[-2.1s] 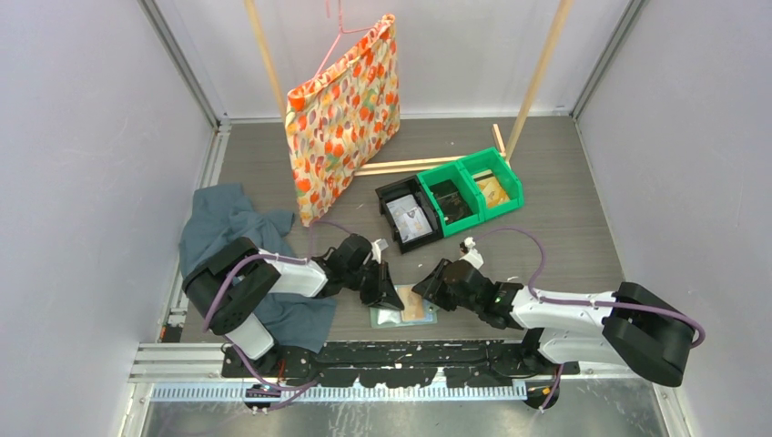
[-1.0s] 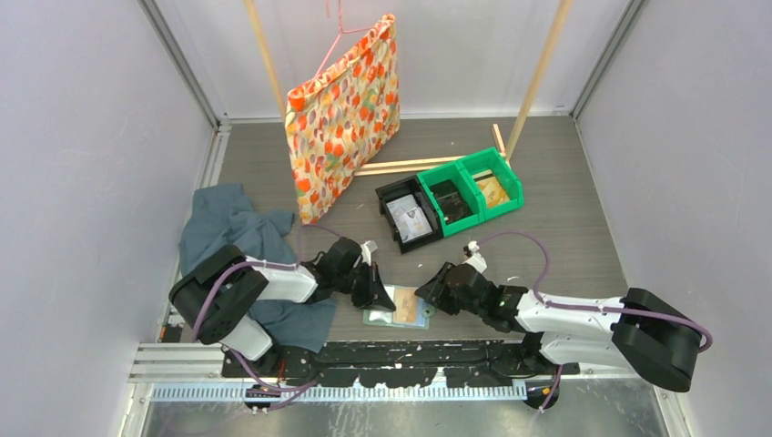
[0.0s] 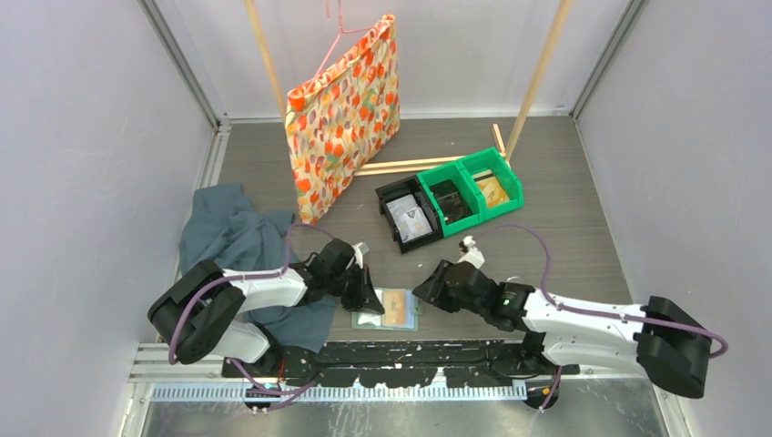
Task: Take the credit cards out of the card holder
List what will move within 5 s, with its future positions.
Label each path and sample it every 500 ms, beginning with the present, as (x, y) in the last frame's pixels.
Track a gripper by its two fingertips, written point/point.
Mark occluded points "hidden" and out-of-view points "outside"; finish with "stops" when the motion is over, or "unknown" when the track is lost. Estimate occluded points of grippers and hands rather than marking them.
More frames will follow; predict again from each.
robot's right gripper: (414, 292)/(424, 296) (390, 298)/(401, 302) (395, 298)/(405, 302) (393, 296)/(402, 300) (397, 296)/(407, 300) stops

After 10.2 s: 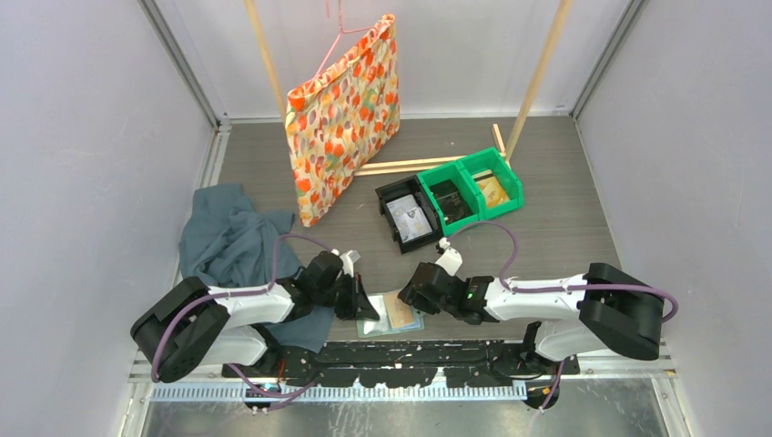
robot's left gripper: (378, 316)/(378, 316) (377, 316)/(378, 316) (377, 316)/(377, 316) (379, 305)/(382, 304) (379, 311)/(386, 308) (383, 310)/(390, 307) (386, 313)/(392, 310) stops

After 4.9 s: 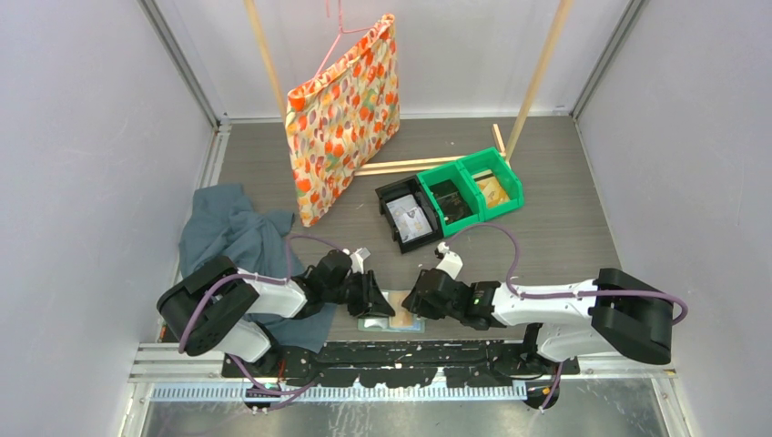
robot's left gripper: (390, 314)/(394, 312) (390, 314)/(393, 313) (389, 313)/(389, 313) (385, 311)/(385, 311) (376, 311)/(376, 311) (378, 309)/(380, 309) (381, 312)/(385, 310) (382, 312)/(386, 310) (384, 309)/(385, 309) (382, 310)/(382, 310) (378, 310)/(379, 310)

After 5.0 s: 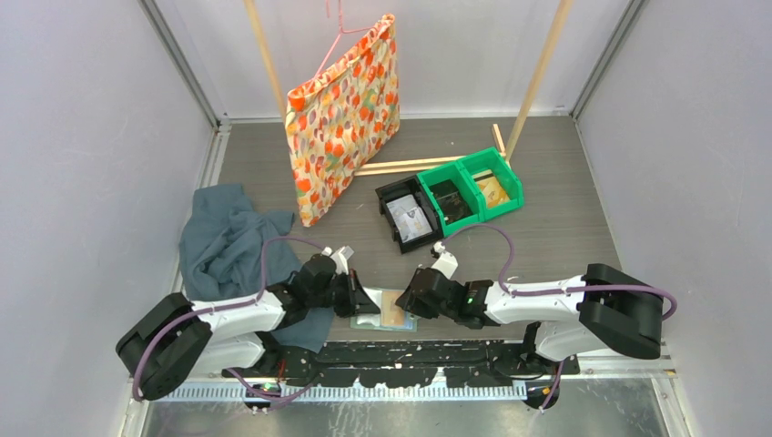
pale green card holder: (385, 309) (385, 309) (385, 309) (386, 310) (385, 310) (388, 309) (398, 308) stops
robot's left gripper: (379, 310)/(379, 310) (375, 311)/(383, 309) (381, 313)/(390, 311) (386, 314)/(386, 314) (380, 313)/(381, 313) (371, 311)/(371, 311) (367, 299)/(367, 299) (362, 306)/(363, 306) (360, 297)/(363, 297) (370, 297)/(373, 297) (366, 312)/(368, 311)
robot's right gripper: (398, 302)/(406, 305) (398, 302)/(406, 305) (398, 302)/(406, 305) (399, 302)/(407, 304) (398, 301)/(406, 304) (402, 300)/(409, 304) (413, 295)/(422, 298) (404, 298)/(414, 300) (407, 295)/(415, 299) (422, 304)/(431, 309) (414, 298)/(423, 303)

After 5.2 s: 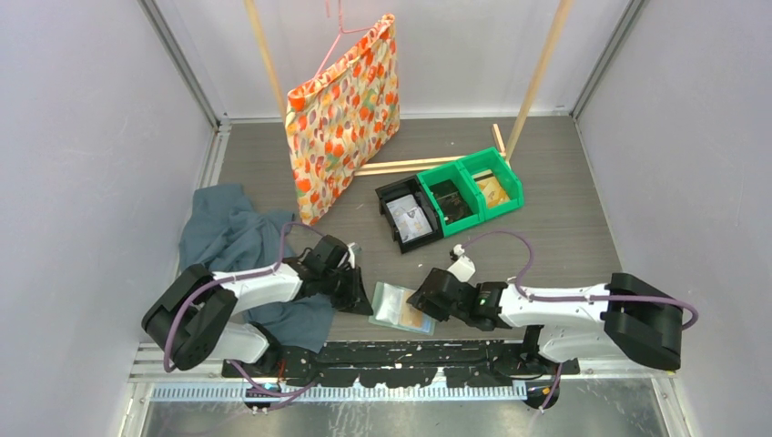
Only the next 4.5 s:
robot's left gripper: (370, 312)/(372, 312) (374, 311)/(376, 311) (375, 311)/(376, 311) (375, 311)/(377, 311) (375, 311)/(376, 311) (373, 311)/(374, 310) (364, 306)/(366, 306) (379, 298)/(381, 298) (383, 303)/(385, 303) (386, 304)/(387, 303)
robot's right gripper: (409, 300)/(418, 305) (418, 299)/(427, 305) (422, 304)/(430, 310) (420, 300)/(428, 305) (412, 299)/(421, 303) (399, 295)/(408, 298) (400, 286)/(410, 289) (410, 304)/(418, 307) (402, 300)/(408, 304) (407, 302)/(411, 305)

